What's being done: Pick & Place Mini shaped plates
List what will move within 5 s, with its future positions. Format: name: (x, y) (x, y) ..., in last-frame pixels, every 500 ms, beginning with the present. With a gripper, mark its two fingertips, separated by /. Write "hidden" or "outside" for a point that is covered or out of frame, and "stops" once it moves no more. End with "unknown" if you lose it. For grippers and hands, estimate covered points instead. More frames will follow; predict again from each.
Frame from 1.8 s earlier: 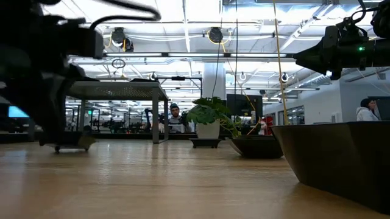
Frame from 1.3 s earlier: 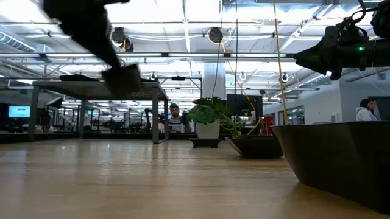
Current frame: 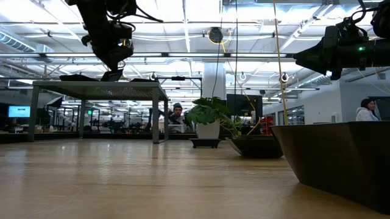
robot's left gripper: (117, 72)/(117, 72) (117, 73)/(117, 73) (116, 73)/(117, 74) (125, 66)/(130, 69) (150, 56)/(154, 52) (149, 32)/(151, 23) (147, 21)/(147, 8) (180, 32)/(178, 19) (209, 93)/(198, 104) (219, 109)/(232, 96) (223, 136)/(236, 125)
robot's right gripper: (294, 61)/(298, 65) (294, 61)/(298, 65) (294, 61)/(298, 65) (294, 61)/(298, 65) (294, 61)/(298, 65) (294, 62)/(298, 66) (295, 55)/(298, 59) (296, 49)/(299, 54) stops

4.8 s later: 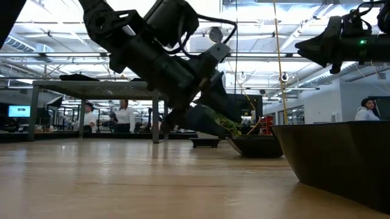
black teardrop mini dish: (257, 147) (257, 147) (254, 145) (251, 127) (222, 81) (164, 42) (144, 58) (146, 76) (147, 80) stops
robot's left gripper: (226, 132)/(240, 119) (222, 138)/(235, 127) (224, 151)/(239, 140) (231, 143)/(232, 142) (222, 63)/(223, 63) (151, 35)/(151, 35) (134, 55)/(134, 55) (136, 73)/(137, 73) (136, 74)/(137, 74) (133, 65)/(142, 62) (149, 49)/(156, 42)
robot's right gripper: (295, 51)/(298, 56) (295, 51)/(298, 56) (295, 51)/(298, 56) (295, 52)/(298, 56) (295, 52)/(298, 57) (295, 52)/(298, 56) (295, 52)/(298, 56) (295, 52)/(298, 56) (295, 52)/(298, 56) (295, 52)/(298, 56) (294, 42)/(297, 48)

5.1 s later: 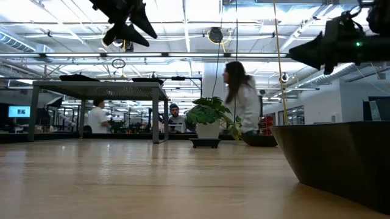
black square footed mini plate: (205, 143) (205, 143) (205, 143) (205, 143) (205, 142) (205, 116) (184, 66) (138, 58) (117, 75) (112, 78) (112, 79)
robot's left gripper: (151, 45)/(157, 38) (160, 30)/(164, 19) (191, 62)/(194, 57) (206, 127)/(209, 133) (206, 143)/(207, 145) (213, 125)/(213, 125) (190, 51)/(191, 51) (140, 56)/(140, 56) (121, 76)/(121, 76) (117, 80)/(117, 80) (116, 80)/(117, 81)
robot's right gripper: (291, 45)/(293, 50) (271, 69)/(271, 72) (268, 76)/(268, 77) stops

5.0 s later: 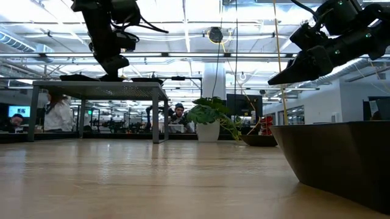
black rounded mini bowl: (261, 141) (261, 141) (261, 141) (261, 141) (261, 141) (261, 141) (261, 141) (255, 135) (245, 126) (194, 123) (148, 125)
robot's left gripper: (116, 80)/(117, 81) (119, 77)/(122, 81) (119, 69)/(122, 74) (119, 68)/(123, 72) (141, 43)/(146, 39) (178, 7)/outside (188, 0)/outside outside outside outside outside
robot's right gripper: (269, 78)/(268, 78) (269, 78)/(268, 78) (269, 78)/(268, 78) (269, 78)/(268, 78) (273, 77)/(271, 78) (283, 114)/(276, 111) (277, 137)/(270, 131) (272, 143)/(267, 136) (261, 135)/(261, 135) (194, 108)/(194, 108) (156, 128)/(156, 127)

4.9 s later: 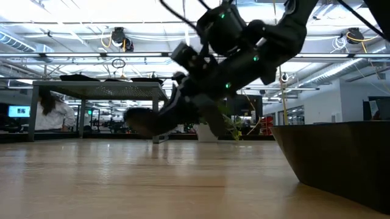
black rounded mini bowl: (144, 122) (161, 141) (161, 141) (161, 141) (161, 141) (161, 141) (161, 141) (161, 141) (159, 141) (158, 141) hidden
black hexagonal mini bowl: hidden hidden hidden hidden hidden hidden hidden (237, 120) (185, 120) (156, 123) (150, 134)
robot's left gripper: outside outside (168, 1)/outside (166, 5)/outside stops
robot's right gripper: (154, 124)/(154, 123) (158, 131)/(158, 126) (206, 89)/(203, 88) (289, 100)/(285, 98) (324, 122)/(322, 118) (330, 136)/(327, 130) (323, 136)/(323, 136) (234, 118)/(234, 118) (165, 123)/(165, 123) (148, 118)/(148, 118) (150, 124)/(148, 120)

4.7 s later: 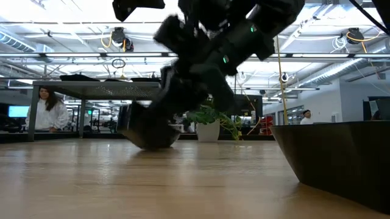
black rounded mini bowl: (158, 141) hidden hidden hidden hidden hidden hidden hidden hidden hidden (150, 141)
black hexagonal mini bowl: (147, 126) (151, 139) (151, 139) (151, 139) (151, 139) (151, 139) (151, 139) (151, 139) (151, 139) (136, 140) (120, 140)
black mini bowl: hidden hidden hidden hidden hidden hidden hidden (296, 123) (246, 127) (186, 124) (175, 127)
robot's left gripper: (166, 5)/outside (166, 5)/outside (165, 6)/outside (163, 8)/outside (163, 8)/outside (163, 8)/outside (163, 8)/outside (163, 8)/outside (163, 9)/outside (163, 8)/outside (161, 12)/outside
robot's right gripper: (145, 119)/(145, 119) (169, 101)/(164, 99) (286, 88)/(278, 89) (378, 127)/(377, 129) (376, 131)/(373, 131) outside outside (362, 133)/(362, 133) (250, 132)/(250, 132) (184, 132)/(184, 132) (180, 128)/(180, 128)

